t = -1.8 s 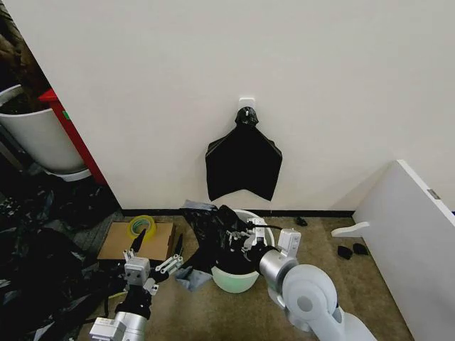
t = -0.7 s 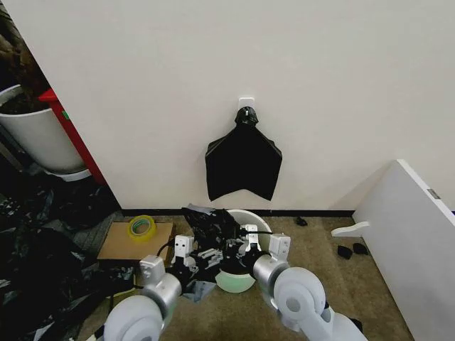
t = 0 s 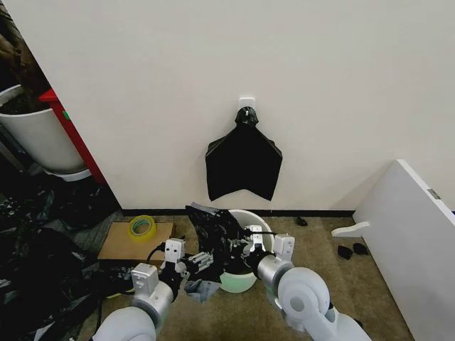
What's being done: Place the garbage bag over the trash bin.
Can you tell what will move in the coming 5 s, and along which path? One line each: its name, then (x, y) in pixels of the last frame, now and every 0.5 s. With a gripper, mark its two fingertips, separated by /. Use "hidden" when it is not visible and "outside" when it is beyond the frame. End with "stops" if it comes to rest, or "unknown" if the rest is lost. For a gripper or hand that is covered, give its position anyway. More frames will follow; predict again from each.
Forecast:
light green trash bin with white rim: (238, 251) (237, 251) (236, 251) (235, 251) (235, 251) (235, 251) (230, 245) (224, 238) (219, 232) (218, 234) (218, 236)
robot's left gripper: (185, 239)/(213, 243) (188, 241)/(213, 242) (186, 240)/(211, 242) (192, 241)/(216, 242) (199, 240)/(220, 240) (202, 247)/(210, 246) (206, 242)/(207, 242) (197, 229)/(198, 229) (186, 227)/(187, 226) (184, 230)/(185, 229) (185, 235)/(186, 235)
robot's right gripper: (225, 236)/(225, 236) (227, 239)/(227, 239) (216, 233)/(216, 233) (216, 234)/(216, 234) (217, 233)/(217, 233) (217, 234)/(217, 233) (219, 236)/(218, 236) (232, 232)/(232, 232) (265, 235)/(265, 235) (272, 236)/(271, 236) (264, 228)/(248, 238)

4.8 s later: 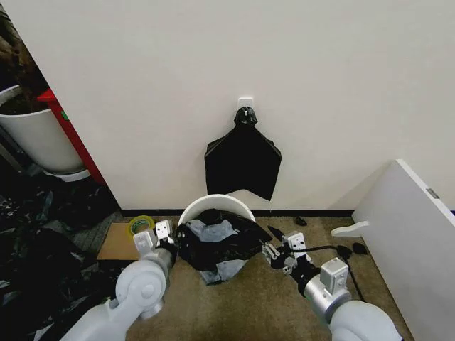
black garbage bag: (220, 243) (221, 247) (222, 252) (223, 256) (226, 252) (229, 247) (231, 246) (235, 247) (234, 249) (229, 242) (226, 237)
light green trash bin with white rim: (217, 235) (220, 238) (223, 241) (227, 244) (230, 250) (232, 259) (234, 263) (235, 260) (232, 255) (229, 251) (227, 248)
robot's left gripper: (184, 231)/(185, 231) (189, 234)/(190, 234) (193, 233)/(194, 232) (193, 232)/(194, 232) (199, 225)/(200, 226) (207, 227)/(208, 228) (212, 226)/(213, 227) (211, 221)/(212, 222) (207, 218)/(209, 219) (201, 220)/(202, 220) (196, 219)/(197, 220)
robot's right gripper: (267, 229)/(257, 233) (249, 230)/(228, 253) (234, 230)/(219, 250) (226, 235)/(221, 240) (235, 207)/(235, 208) (230, 196)/(230, 196) (245, 195)/(245, 195) (260, 209)/(260, 210) (261, 212)/(258, 214) (287, 193)/(272, 196) (282, 209)/(259, 212)

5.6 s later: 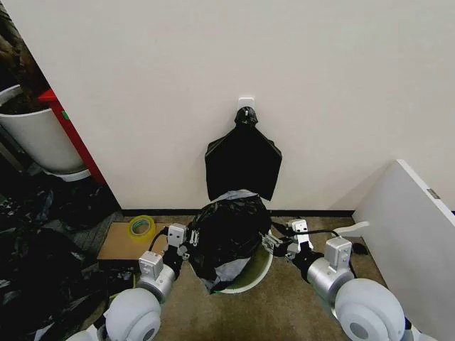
black garbage bag: (229, 237) (232, 234) (232, 233) (232, 231) (231, 233) (231, 238) (233, 240) (234, 240) (235, 241) (230, 242) (233, 249)
robot's left gripper: (198, 220)/(199, 220) (198, 220)/(199, 220) (197, 216)/(198, 216) (196, 218)/(197, 218) (195, 221)/(196, 221) (194, 227)/(195, 227) (197, 229)/(198, 229) (199, 229)/(200, 229) (200, 230)/(200, 230) (194, 227)/(195, 226) (198, 229)/(199, 228)
robot's right gripper: (271, 223)/(256, 226) (270, 225)/(270, 225) (284, 229)/(284, 229) (275, 243)/(275, 243) (290, 238)/(283, 237) (297, 235)/(275, 243) (259, 248)/(238, 278) (253, 257)/(244, 270) (249, 266)/(249, 266) (247, 284)/(247, 285) (242, 307)/(242, 307)

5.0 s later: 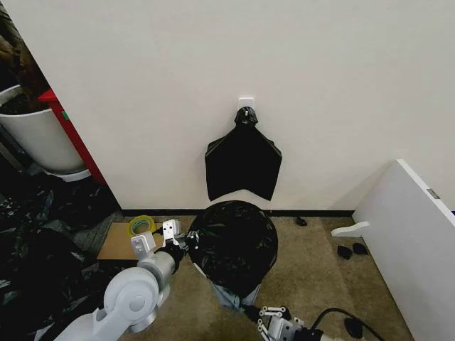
black garbage bag: (233, 249) (233, 247) (233, 246) (232, 245) (229, 240) (234, 242) (237, 245) (239, 249) (240, 250) stops
light green trash bin with white rim: (233, 247) (233, 247) (233, 246) (232, 246) (229, 242) (233, 244) (237, 248) (239, 251) (240, 252) stops
robot's left gripper: (198, 229)/(199, 228) (206, 235)/(207, 234) (205, 235)/(206, 234) (200, 231)/(200, 231) (197, 226)/(198, 226) (198, 216)/(199, 216) (204, 218)/(205, 218) (206, 217)/(206, 218) (208, 217)/(209, 217) stops
robot's right gripper: (242, 307)/(242, 307) (239, 297)/(239, 297) (240, 307)/(240, 307) (246, 296)/(237, 313) (271, 276)/(249, 297) (294, 234)/(281, 236) (295, 210)/(287, 213) (294, 209)/(287, 211) (289, 210)/(282, 210) (282, 213)/(277, 213) (276, 215)/(276, 215)

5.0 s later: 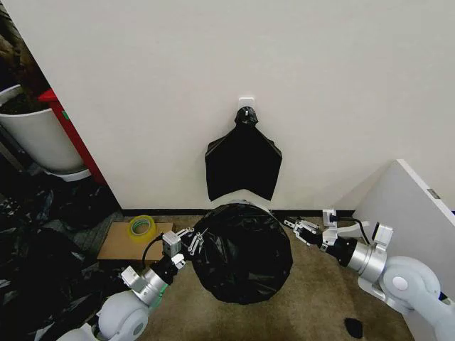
robot's right gripper: (276, 215)/(276, 215) (275, 207)/(275, 207) (285, 197)/(283, 197) (278, 209)/(275, 210) (275, 213)/(275, 213) (280, 203)/(279, 203) (278, 209)/(273, 212) (274, 209)/(272, 210) (274, 209)/(274, 209) (273, 211)/(273, 211) (280, 207)/(278, 208)

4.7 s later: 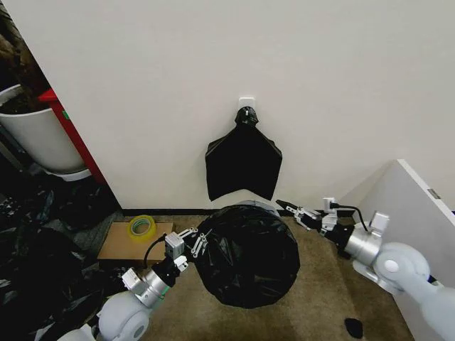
black garbage bag: (247, 255) (246, 256) (247, 256) (247, 256) (249, 259) (248, 261) (242, 253) (241, 248) (252, 247) (259, 251) (262, 253)
light green trash bin with white rim: (247, 256) (246, 258) (247, 257) (247, 258) (249, 260) (248, 263) (242, 254) (241, 249) (252, 248) (259, 252) (262, 254)
robot's left gripper: (214, 218)/(215, 219) (214, 219)/(215, 220) (214, 219)/(215, 219) (215, 219)/(216, 220) (217, 221)/(218, 221) (216, 220)/(217, 221) (212, 220)/(213, 221) (205, 218)/(206, 219) (222, 218)/(223, 218) (229, 222)/(230, 223) (230, 225)/(231, 225)
robot's right gripper: (279, 202)/(279, 202) (278, 211)/(274, 213) (274, 212)/(271, 214) (273, 213)/(273, 213) (271, 210)/(271, 210) (274, 214)/(273, 214) (287, 204)/(279, 207) (302, 209)/(291, 210) (261, 248)/(261, 248) (242, 258)/(242, 258) (248, 250)/(247, 250)

